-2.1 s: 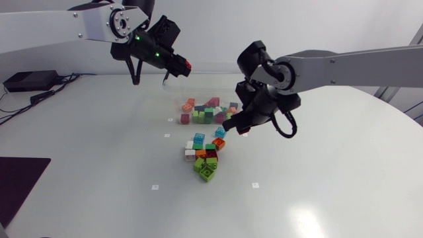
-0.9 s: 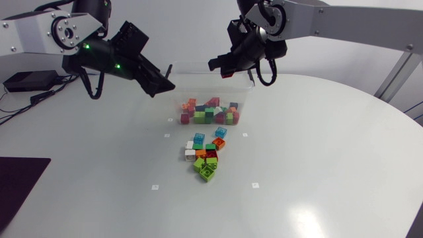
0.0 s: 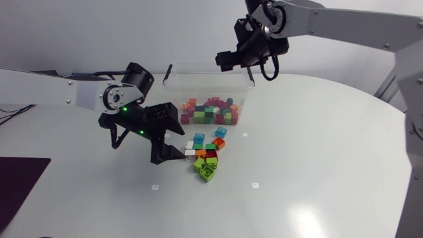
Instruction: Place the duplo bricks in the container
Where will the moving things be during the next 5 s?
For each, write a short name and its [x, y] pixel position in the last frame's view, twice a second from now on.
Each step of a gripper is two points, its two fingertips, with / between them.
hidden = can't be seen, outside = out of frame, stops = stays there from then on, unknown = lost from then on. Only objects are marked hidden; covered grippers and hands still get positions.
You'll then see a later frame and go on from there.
white duplo brick: [190, 155] [190, 155] [191, 156] [192, 157] [190, 158] [183, 153] [169, 134] [162, 111] [166, 88] [175, 65] [183, 62]
orange duplo brick: [219, 143] [219, 143] [219, 143] [219, 143] [219, 143] [219, 143] hidden hidden hidden hidden [229, 124]
robot's left gripper: [185, 137]/[185, 162] [186, 149]/[185, 172] [190, 152]/[189, 171] [191, 157]/[190, 171] [192, 160]/[191, 167] [184, 160]/[184, 166] [170, 138]/[170, 145] [160, 114]/[162, 121] [166, 86]/[169, 92] [174, 68]/[178, 72] [182, 67]/[186, 70]
robot's right gripper: [221, 72]/[242, 69] [229, 85]/[253, 80] [235, 104]/[258, 98] [233, 118]/[255, 110] [228, 139]/[249, 127] [223, 154]/[241, 140] [216, 150]/[232, 136] [215, 152]/[229, 139] [214, 149]/[224, 140] [216, 149]/[222, 144] [227, 139]/[233, 134]

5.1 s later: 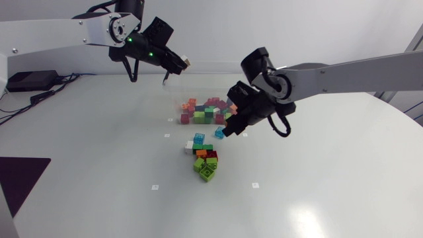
white duplo brick: [184, 62] [192, 94] [200, 102] stops
orange duplo brick: [229, 124] [239, 102] [240, 73] [231, 66] [228, 72] [229, 100] [232, 113] [233, 113] [233, 113] [233, 113] hidden
white duplo brick: [189, 147] [189, 147] [189, 147] [189, 147] [189, 147] [189, 147] [189, 147] [189, 147] [188, 151] [183, 153] [173, 145]
robot's left gripper: [183, 66]/[187, 69] [186, 63]/[196, 70] [169, 63]/[186, 76] [168, 86]/[179, 105] [176, 112]/[181, 134] [186, 130]/[186, 153] [190, 142]/[187, 164] [193, 145]/[190, 163] [192, 151]/[190, 159] [186, 153]/[185, 161] [176, 144]/[175, 153]
robot's right gripper: [229, 132]/[235, 127] [238, 113]/[245, 108] [236, 78]/[244, 75] [226, 70]/[234, 68] [223, 71]/[230, 69] [218, 73]/[231, 69] [220, 76]/[240, 71] [233, 88]/[257, 80] [234, 124]/[257, 111] [218, 157]/[238, 141] [207, 180]/[226, 161]

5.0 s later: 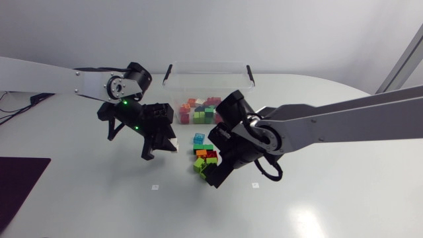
white duplo brick: [173, 145] [165, 126] [160, 105] [158, 94] [163, 65] [177, 68] [187, 87] [192, 110] hidden hidden hidden
lime green duplo brick: [207, 173] [207, 173] hidden hidden hidden hidden hidden [238, 82] [233, 92] [228, 102] [225, 110]
robot's left gripper: [176, 144]/[175, 153] [167, 125]/[168, 134] [162, 104]/[164, 112] [160, 93]/[163, 100] [163, 64]/[168, 71] [180, 65]/[185, 70] [179, 61]/[193, 72] [169, 67]/[185, 85] [184, 114]/[192, 137] [190, 139]/[194, 164] [194, 141]/[203, 162]
robot's right gripper: [207, 180]/[226, 161] [203, 189]/[220, 170] [202, 185]/[216, 171] [204, 182]/[211, 175] [213, 181]/[220, 174] [228, 153]/[236, 147] [237, 111]/[246, 107] [231, 83]/[240, 81] [230, 75]/[238, 73] [224, 69]/[236, 67] [229, 69]/[249, 65]

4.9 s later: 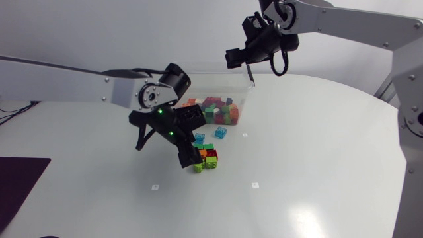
robot's left gripper: [193, 144]/[201, 167] [186, 148]/[201, 166] [185, 157]/[202, 174] [191, 159]/[204, 171] [197, 166]/[203, 171] [186, 163]/[191, 167] [177, 147]/[181, 152] [174, 136]/[178, 141] [175, 136]/[179, 140] [172, 132]/[176, 137] [170, 130]/[175, 134]
robot's right gripper: [226, 70]/[246, 66] [241, 70]/[263, 65] [251, 93]/[274, 87] [257, 112]/[280, 104] [252, 145]/[272, 132] [232, 174]/[246, 155] [217, 179]/[225, 156] [211, 183]/[217, 160] [209, 183]/[214, 161] [205, 175]/[208, 162] [210, 178]/[212, 168]

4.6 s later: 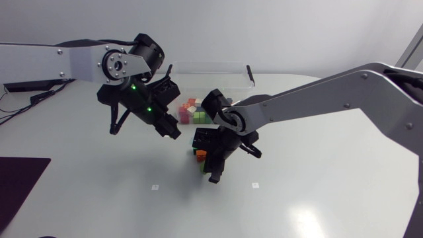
lime green duplo brick: hidden hidden [183, 84] [187, 90] [192, 108] [192, 114] stops
lime green duplo brick: [205, 167] [216, 158] [225, 147] [228, 117] [229, 89] [226, 89] [222, 104] [220, 110] stops
robot's left gripper: [171, 132]/[176, 137] [171, 126]/[175, 130] [183, 82]/[188, 86] [184, 71]/[189, 74] [176, 68]/[194, 78] [171, 84]/[187, 104] [180, 112]/[191, 136] [195, 141]/[199, 167] [198, 155]/[196, 180] [201, 152]/[199, 176] [201, 154]/[199, 177]
robot's right gripper: [206, 175]/[208, 164] [213, 179]/[215, 169] [226, 156]/[229, 146] [225, 125]/[230, 116] [227, 93]/[234, 85] [222, 77]/[230, 71] [218, 77]/[233, 68] [235, 80]/[254, 66] [250, 125]/[267, 108] [249, 132]/[266, 115] [247, 133]/[264, 115]

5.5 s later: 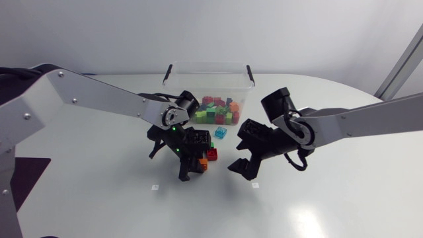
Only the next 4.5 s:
orange duplo brick: [202, 164] [197, 148] [192, 133] [188, 132] [191, 117] [197, 87] [196, 70] [195, 91] [194, 97] [194, 97]
red duplo brick: [211, 154] [211, 154] [211, 154] [209, 157] [213, 158] [224, 145] [231, 115] [228, 84] [224, 76] [221, 75]
robot's left gripper: [202, 166]/[202, 176] [198, 157]/[198, 164] [193, 136]/[193, 143] [190, 138]/[191, 145] [188, 132]/[189, 139] [197, 90]/[200, 95] [196, 73]/[200, 77] [185, 67]/[200, 80] [177, 75]/[191, 95] [190, 112]/[195, 137]
robot's right gripper: [228, 172]/[238, 151] [216, 166]/[224, 147] [215, 169]/[220, 152] [211, 167]/[213, 153] [212, 166]/[213, 159] [227, 152]/[229, 144] [233, 127]/[237, 120] [228, 89]/[233, 84] [222, 80]/[228, 75] [219, 81]/[226, 76]

